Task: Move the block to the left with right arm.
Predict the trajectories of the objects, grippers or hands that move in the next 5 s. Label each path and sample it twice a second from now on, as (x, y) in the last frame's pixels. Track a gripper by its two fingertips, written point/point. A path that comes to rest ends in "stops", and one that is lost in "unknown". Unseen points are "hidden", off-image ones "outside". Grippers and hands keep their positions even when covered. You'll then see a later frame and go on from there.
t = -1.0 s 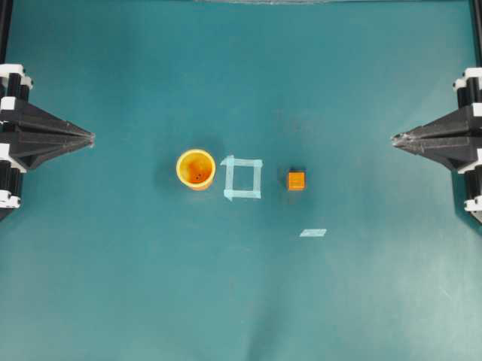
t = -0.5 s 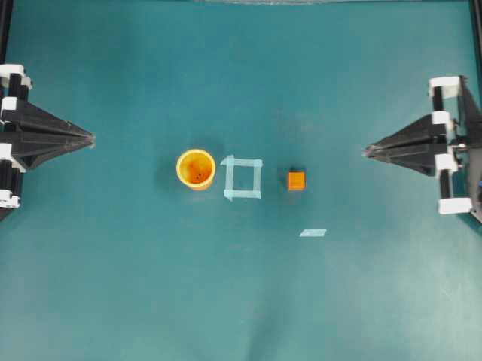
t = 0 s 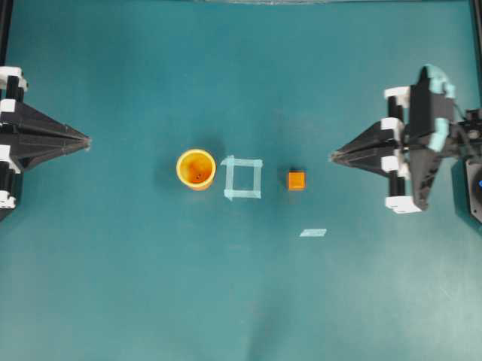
small orange block: (296, 180) (296, 180) (296, 180) (296, 180) (279, 178) (237, 170) (196, 163) (137, 150) (100, 142) (95, 141) (95, 141)
robot's left gripper: (85, 132)/(84, 139) (85, 132)/(84, 139) (83, 132)/(82, 139) (81, 131)/(80, 139) (21, 125)/(20, 132) outside stops
robot's right gripper: (335, 164)/(335, 148) (297, 179)/(298, 146) (287, 192)/(289, 153) (286, 197)/(288, 159) (289, 198)/(290, 163) (275, 195)/(277, 162) (201, 180)/(204, 142) (122, 170)/(127, 130) (84, 159)/(91, 119) stops

